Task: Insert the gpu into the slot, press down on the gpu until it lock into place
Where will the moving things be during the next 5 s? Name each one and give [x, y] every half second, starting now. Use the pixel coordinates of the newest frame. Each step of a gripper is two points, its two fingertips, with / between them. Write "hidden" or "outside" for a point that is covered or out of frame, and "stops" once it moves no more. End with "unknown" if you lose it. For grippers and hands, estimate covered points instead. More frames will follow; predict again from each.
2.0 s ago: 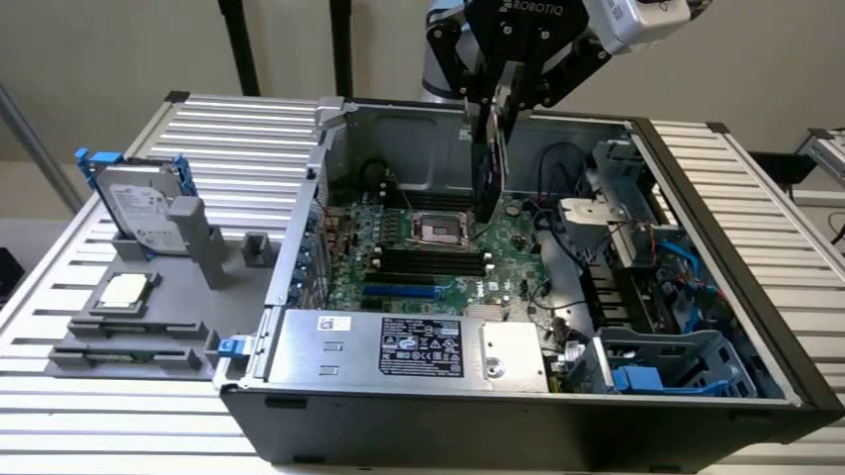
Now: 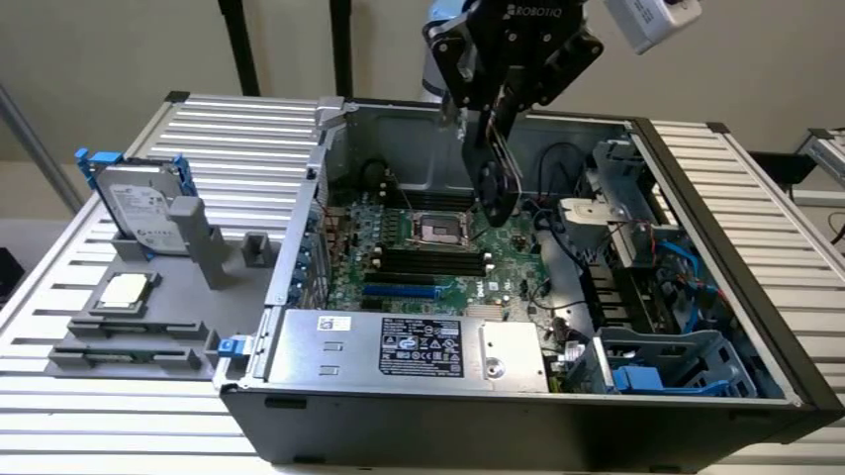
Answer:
graphics card: [482, 150] [480, 152] [478, 153] [476, 154] [474, 157] [473, 159] [471, 161] [470, 165] [471, 169] [471, 174] [474, 178]
gripper: [491, 134]/[474, 136] [490, 136]/[473, 138] [488, 137]/[473, 141] [486, 140]/[472, 145] [485, 145]/[472, 151] [484, 151]/[472, 157] [482, 156]/[472, 164] [482, 161]/[473, 169] [482, 166]/[474, 174] [483, 169]/[477, 178] [485, 171]/[481, 181]

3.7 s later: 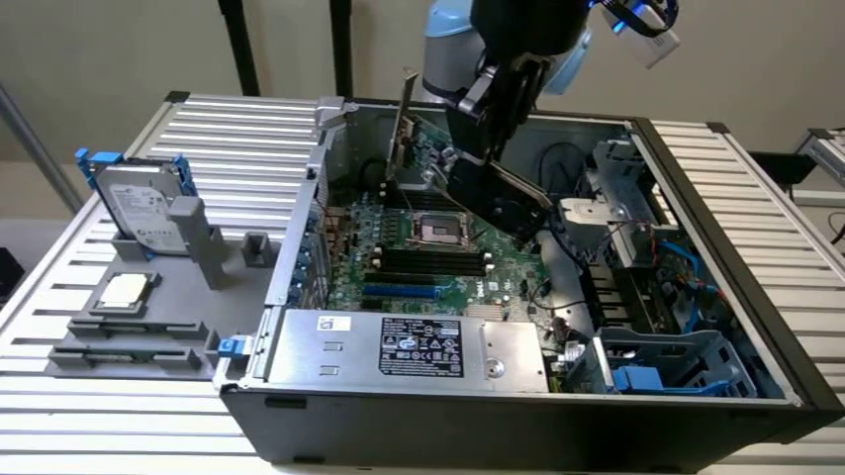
graphics card: [470, 166] [471, 171] [472, 176] [475, 180] [482, 185] [482, 189] [475, 193] [468, 197] [461, 200] [454, 203] [446, 207]
gripper: [482, 163]/[473, 171] [482, 167]/[475, 176] [484, 170]/[478, 179] [487, 172]/[483, 182] [492, 173]/[489, 184] [498, 174]/[496, 185] [487, 178]/[485, 189] [485, 180]/[485, 191] [482, 184]/[482, 196] [472, 189]/[473, 200] [461, 192]/[462, 203]

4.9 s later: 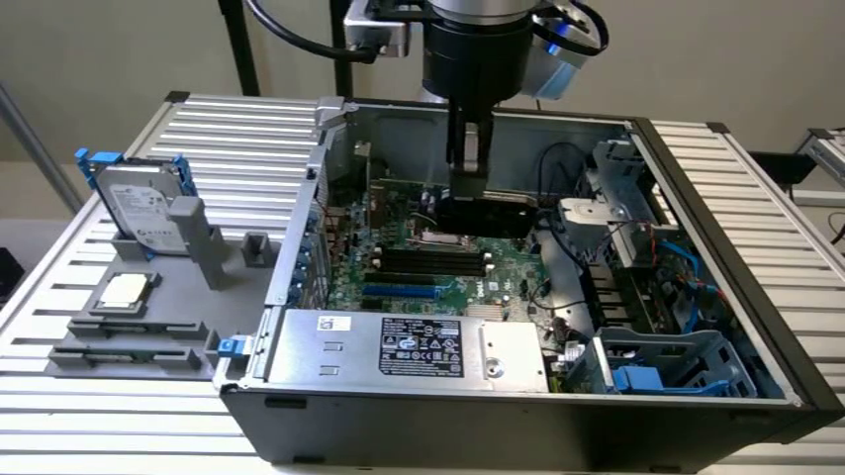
graphics card: [449, 206] [436, 211] [424, 215] [419, 220] [416, 224] [413, 229] [411, 233] [409, 236] [406, 239] [405, 243] [404, 246]
gripper: [463, 191]/[464, 202] [452, 195]/[452, 206] [440, 199]/[441, 211] [436, 204]/[436, 215] [433, 208]/[433, 219] [430, 213]/[430, 224] [430, 216]/[430, 228] [428, 221]/[428, 232] [424, 223]/[424, 234] [421, 226]/[421, 237] [421, 229]/[420, 240]

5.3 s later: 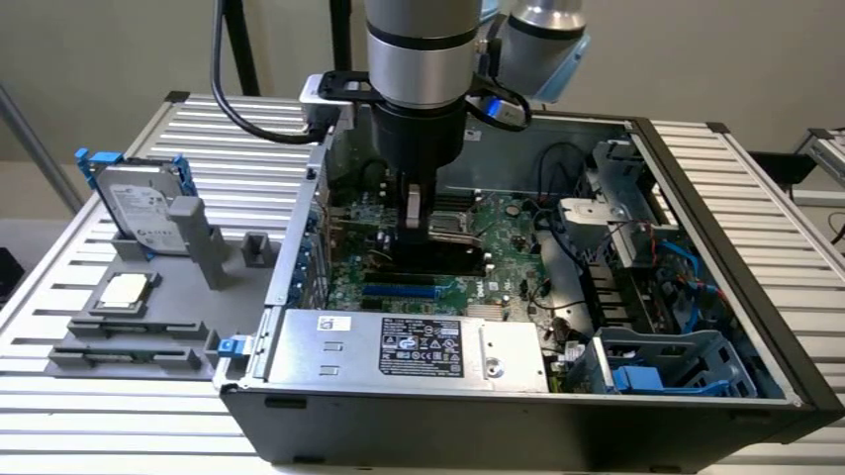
graphics card: [403, 248] [402, 250] [401, 253] [400, 255] [399, 257] [398, 259] [398, 261] stops
gripper: [420, 231]/[420, 242] [419, 234]/[419, 245] [419, 237]/[418, 248] [418, 239]/[418, 250] [418, 241]/[418, 252] [418, 242]/[418, 254] [417, 244]/[417, 255] [416, 246]/[415, 257] stops

